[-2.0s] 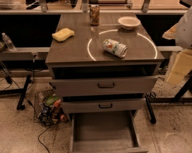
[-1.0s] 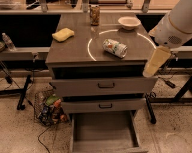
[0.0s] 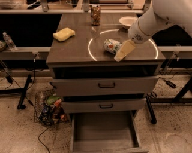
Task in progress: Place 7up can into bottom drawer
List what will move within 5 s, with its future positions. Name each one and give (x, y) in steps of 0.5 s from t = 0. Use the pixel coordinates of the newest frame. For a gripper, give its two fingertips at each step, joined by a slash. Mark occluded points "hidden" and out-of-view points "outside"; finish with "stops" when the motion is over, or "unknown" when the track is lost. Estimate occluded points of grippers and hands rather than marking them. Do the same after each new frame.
white and green 7up can: (115, 48) (115, 48) (116, 48) (122, 49) (136, 50) (146, 52) (145, 55) (147, 76) (147, 97) (144, 98) (131, 107)
robot gripper with yellow fingers: (117, 59)/(127, 33) (111, 58)/(120, 38) (112, 56)/(119, 42) (120, 56)/(125, 43) (135, 59)/(141, 43) (145, 62)/(150, 44) (144, 64)/(149, 46) (147, 86)/(149, 68) (148, 106)/(148, 89) (145, 108)/(146, 91) (131, 115)/(133, 100)

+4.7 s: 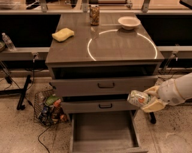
white and green 7up can: (141, 100) (125, 110) (119, 116) (119, 120) (118, 123) (121, 126) (120, 128) (118, 130) (116, 131) (114, 132) (112, 132)
robot gripper with yellow fingers: (142, 109)/(143, 92) (125, 118)/(128, 104) (119, 124)/(122, 110) (118, 127)/(121, 114) (117, 130)/(121, 118) (120, 133)/(124, 122) (119, 134)/(123, 124) (117, 136)/(121, 126) (115, 137)/(119, 127) (113, 138)/(117, 128) (110, 138)/(115, 128)

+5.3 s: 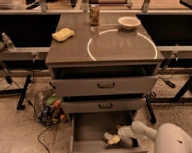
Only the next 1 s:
white and green 7up can: (111, 138) (110, 143) (109, 144)

